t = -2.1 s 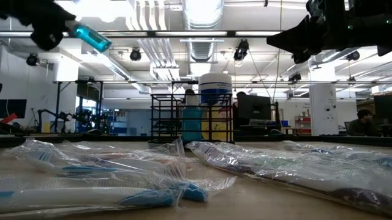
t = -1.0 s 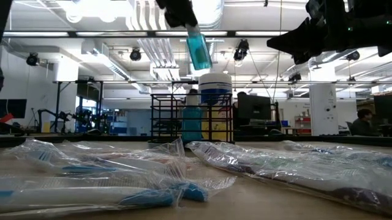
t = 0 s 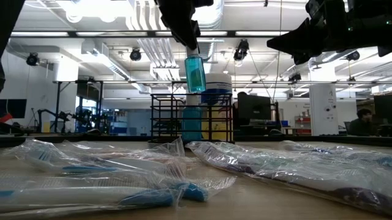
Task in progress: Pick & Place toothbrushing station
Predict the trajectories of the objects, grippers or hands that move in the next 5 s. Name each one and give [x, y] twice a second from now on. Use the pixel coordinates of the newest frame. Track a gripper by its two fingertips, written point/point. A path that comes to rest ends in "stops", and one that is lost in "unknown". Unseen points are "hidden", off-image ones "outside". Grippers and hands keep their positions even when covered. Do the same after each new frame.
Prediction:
small teal mouthwash bottle: [195, 71] [198, 72] [197, 64] [184, 69] [192, 67] [187, 69] [183, 75] [186, 75] [186, 73] [184, 71] [181, 74]
robot's left gripper: [196, 50]/[194, 47] [200, 54]/[198, 50] [197, 45]/[194, 41] [188, 49]/[184, 45] [195, 48]/[192, 44] [190, 49]/[185, 46] [184, 60]/[179, 57] [187, 56]/[181, 54] [189, 52]/[183, 50] [184, 52]/[176, 51] [183, 55]/[175, 53]

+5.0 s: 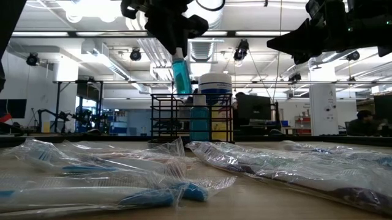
small teal mouthwash bottle: [181, 74] [181, 83] [181, 91] [181, 96] [182, 100] [181, 109] [183, 113] [184, 116] stops
robot's left gripper: [183, 55]/[175, 53] [183, 64]/[175, 63] [184, 70]/[176, 70] [183, 77]/[175, 77] [185, 80]/[177, 79] [183, 94]/[175, 93] [187, 94]/[179, 94] [186, 95]/[178, 95] [187, 103]/[178, 103] [190, 101]/[176, 101] [192, 86]/[176, 85]

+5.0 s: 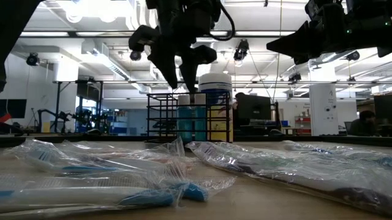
robot's left gripper: [192, 88]/[176, 87] [157, 22]/[156, 21] [136, 72]/[136, 72] [140, 104]/[140, 104] [155, 116]/[155, 116] [154, 120]/[154, 120] [154, 125]/[154, 125] [154, 125]/[154, 125] [147, 118]/[147, 118] [137, 110]/[137, 110] [143, 111]/[143, 111]
robot's right gripper: [265, 47]/[265, 47] [266, 49]/[266, 49] [263, 47]/[263, 47] [234, 85]/[233, 85] [219, 122]/[219, 122] [222, 130]/[223, 130] [224, 132]/[224, 132] [224, 131]/[224, 131] [230, 127]/[230, 127] [254, 123]/[254, 123] [239, 119]/[239, 119]

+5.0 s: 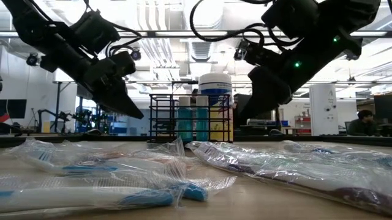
wrapped blue toothbrush: [343, 154] [343, 154] [343, 154] [343, 154] [343, 154] [343, 154] [343, 154] [343, 154] [343, 154] [343, 154] [327, 116]
robot's left gripper: [143, 111]/[143, 111] [153, 113]/[153, 113] [156, 115]/[156, 115] [156, 115]/[156, 115] [155, 111]/[155, 111] [142, 106]/[142, 106] [115, 51]/[115, 51] [102, 60]/[101, 59] [99, 58]/[98, 57] stops
robot's right gripper: [238, 119]/[238, 119] [231, 116]/[231, 116] [229, 122]/[229, 122] [228, 120]/[228, 120] [230, 121]/[230, 121] [237, 111]/[237, 111] [257, 20]/[257, 21] [316, 57]/[317, 67] [305, 103]/[314, 111] [308, 151]/[316, 153] [328, 168]/[329, 168]

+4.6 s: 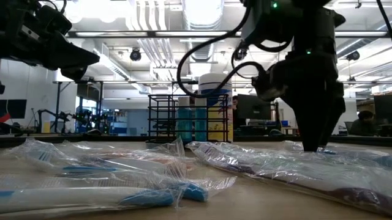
wrapped blue toothbrush: [343, 154] [322, 107] [302, 60] [271, 22] [262, 21] [248, 36] [230, 52] [216, 69] [216, 86] [215, 96] [214, 98]
robot's right gripper: [310, 158]/[318, 160] [329, 167]/[329, 167] [297, 80]/[298, 81] outside [257, 14]/[257, 15] [248, 18]/[248, 18] [217, 35]/[218, 35] [215, 60]/[215, 60] [213, 79]/[213, 79] [211, 90]/[211, 90] [209, 90]/[211, 91]

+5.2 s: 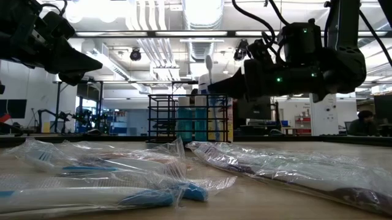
wrapped orange toothbrush: [127, 156] [127, 156] [127, 156] [127, 156] [127, 156] [127, 156] [127, 156] [132, 149] [137, 76] [148, 37] [158, 15]
robot's left gripper: [99, 68]/[98, 67] [99, 68]/[98, 68] [98, 71]/[97, 70] [98, 70]/[97, 70] [88, 56]/[86, 55] [114, 92]/[88, 84] [108, 152]/[78, 153] [99, 151]/[95, 152] [118, 80]/[117, 80] [141, 14]/[141, 15] [143, 9]/[143, 10]
robot's right gripper: [208, 88]/[210, 90] [218, 50]/[220, 57] [283, 13]/[281, 16] [301, 29]/[301, 29] [297, 42]/[297, 43] [296, 47]/[295, 47] [295, 50]/[295, 50] [296, 51]/[296, 51] [296, 45]/[295, 46] [269, 5]/[264, 18] [211, 5]/[210, 18]

